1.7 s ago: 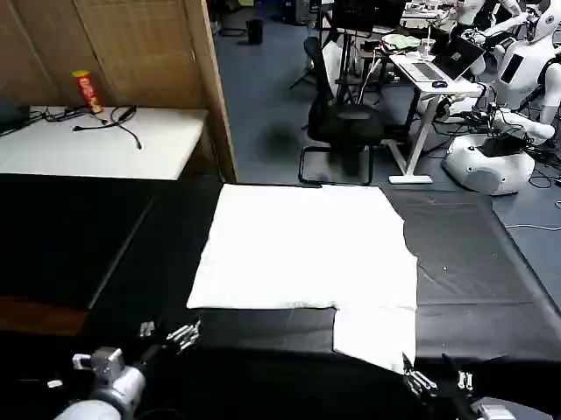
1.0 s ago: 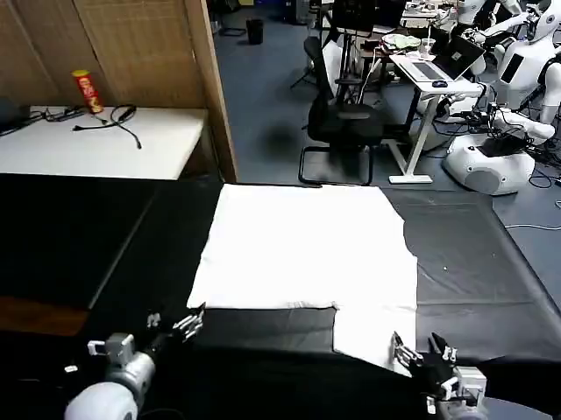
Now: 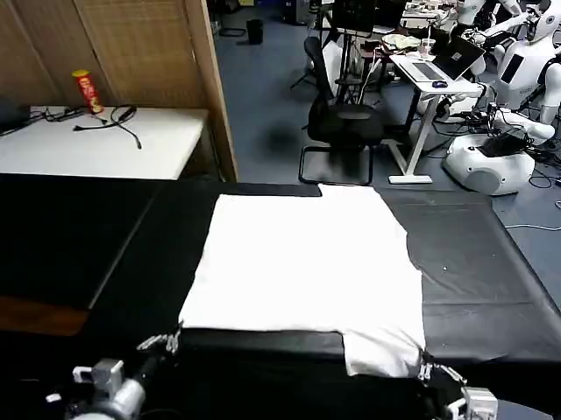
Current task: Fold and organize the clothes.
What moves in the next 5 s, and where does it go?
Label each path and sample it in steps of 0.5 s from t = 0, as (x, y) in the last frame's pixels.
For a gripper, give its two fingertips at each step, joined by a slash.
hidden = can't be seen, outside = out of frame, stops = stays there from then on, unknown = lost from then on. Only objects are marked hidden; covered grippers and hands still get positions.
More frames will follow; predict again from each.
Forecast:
white T-shirt with logo: (312, 273) (311, 261) (310, 249) (308, 246) (308, 246) (308, 246) (309, 252) (308, 264) (302, 280) stops
robot's left gripper: (187, 319)/(187, 319) (180, 315)/(180, 315) (191, 277)/(191, 277) (184, 266)/(213, 268) (182, 263)/(210, 265) (183, 281)/(211, 281) (201, 286)/(201, 286) (187, 297)/(187, 297) (156, 330)/(189, 332) (141, 327)/(175, 329) (167, 250)/(196, 249)
robot's right gripper: (422, 352)/(422, 352) (415, 296)/(415, 296) (410, 249)/(410, 249) (377, 245)/(403, 242) (393, 265)/(422, 261) (406, 288)/(422, 287) (415, 296)/(416, 296) (421, 315)/(422, 314) (403, 338)/(436, 334) (407, 284)/(442, 280) (382, 219)/(410, 216)

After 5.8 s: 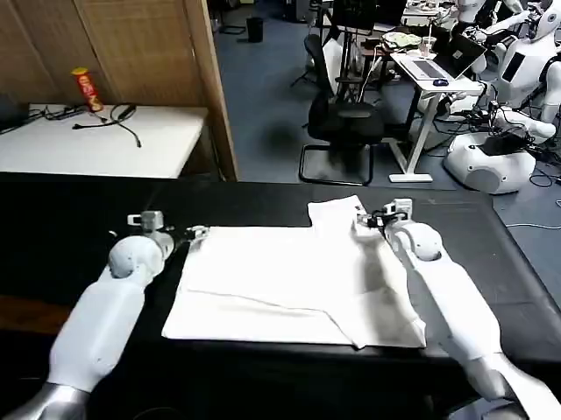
white T-shirt with logo: (301, 283) (301, 283) (301, 283) (295, 276) (295, 286) (296, 296) (296, 296) (295, 297) (295, 297) (295, 291) (295, 287)
robot's left gripper: (190, 225)/(213, 224) (203, 227)/(207, 227) (208, 225)/(208, 225) (196, 216)/(196, 216) (191, 243)/(191, 243) (186, 278)/(186, 278) (170, 287)/(198, 295) (170, 263)/(197, 265) (191, 270)/(196, 270) (196, 264)/(196, 264) (178, 250)/(204, 251)
robot's right gripper: (357, 212)/(381, 209) (366, 214)/(370, 213) (367, 206)/(367, 206) (379, 201)/(379, 201) (394, 235)/(395, 235) (393, 273)/(393, 272) (385, 281)/(413, 272) (389, 246)/(416, 244) (379, 247)/(385, 247) (388, 239)/(389, 239) (380, 243)/(407, 241)

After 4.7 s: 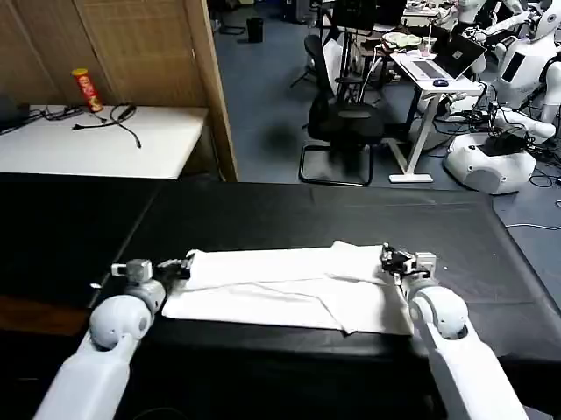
white T-shirt with logo: (295, 287) (295, 287) (295, 287) (294, 287) (242, 282) (235, 280) (247, 281) (262, 282) stops
robot's left gripper: (186, 256)/(212, 256) (172, 252)/(199, 253) (179, 273)/(197, 273) (196, 281)/(196, 281) (156, 267)/(156, 267) (141, 257)/(141, 257) (235, 263)/(235, 263) (293, 265)/(293, 265) (290, 264)/(317, 267) (294, 252)/(320, 253) (214, 243)/(242, 247)
robot's right gripper: (372, 243)/(398, 241) (381, 243)/(409, 241) (377, 240)/(406, 236) (375, 238)/(404, 233) (379, 239)/(409, 235) (382, 243)/(413, 239) (393, 249)/(424, 246) (391, 253)/(422, 249) (384, 258)/(415, 253) (356, 265)/(385, 258) (286, 291)/(309, 270)

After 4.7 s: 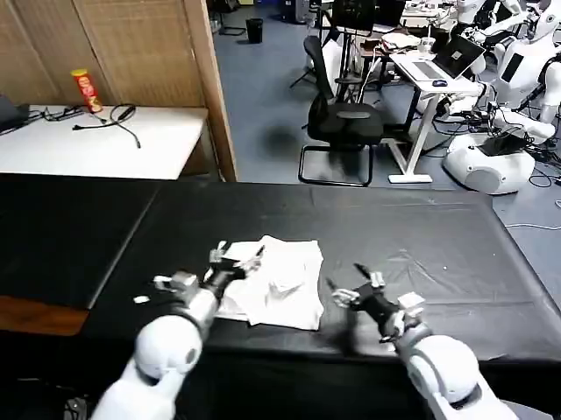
white T-shirt with logo: (263, 283) (263, 283) (263, 283) (263, 283) (263, 283) (263, 283) (218, 278) (158, 267) (147, 261) (200, 275) (216, 280)
robot's left gripper: (253, 240)/(281, 243) (205, 247)/(234, 251) (201, 256)/(230, 259) (200, 259)/(229, 262) (208, 262)/(234, 260) (218, 270)/(221, 269) (204, 265)/(204, 265) (108, 231)/(108, 231) (164, 236)/(164, 236) (251, 257)/(279, 265) (222, 244)/(253, 252)
robot's right gripper: (323, 273)/(350, 261) (274, 285)/(288, 269) (276, 303)/(297, 278) (307, 308)/(332, 289) (325, 298)/(353, 285) (327, 291)/(357, 278) (335, 284)/(365, 272) (340, 278)/(370, 268) (344, 282)/(373, 272) (328, 290)/(356, 282) (281, 285)/(306, 278)

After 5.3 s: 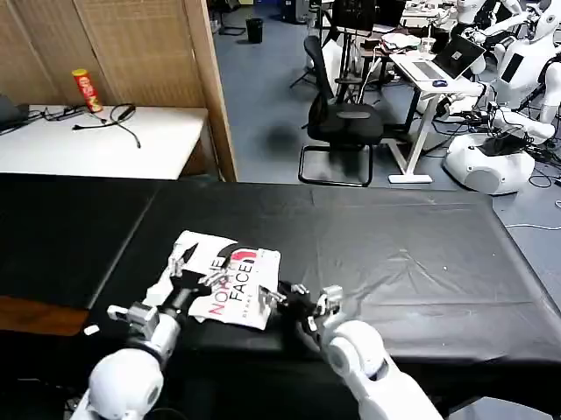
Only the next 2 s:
white T-shirt with logo: (216, 280) (235, 280) (272, 283) stops
robot's left gripper: (207, 245)/(238, 252) (191, 248)/(223, 255) (187, 253)/(219, 257) (186, 266)/(217, 270) (182, 313)/(216, 315)
robot's right gripper: (265, 280)/(276, 277) (281, 283)/(281, 283) (326, 279)/(351, 271) (359, 266)/(390, 256) (396, 311)/(433, 305)

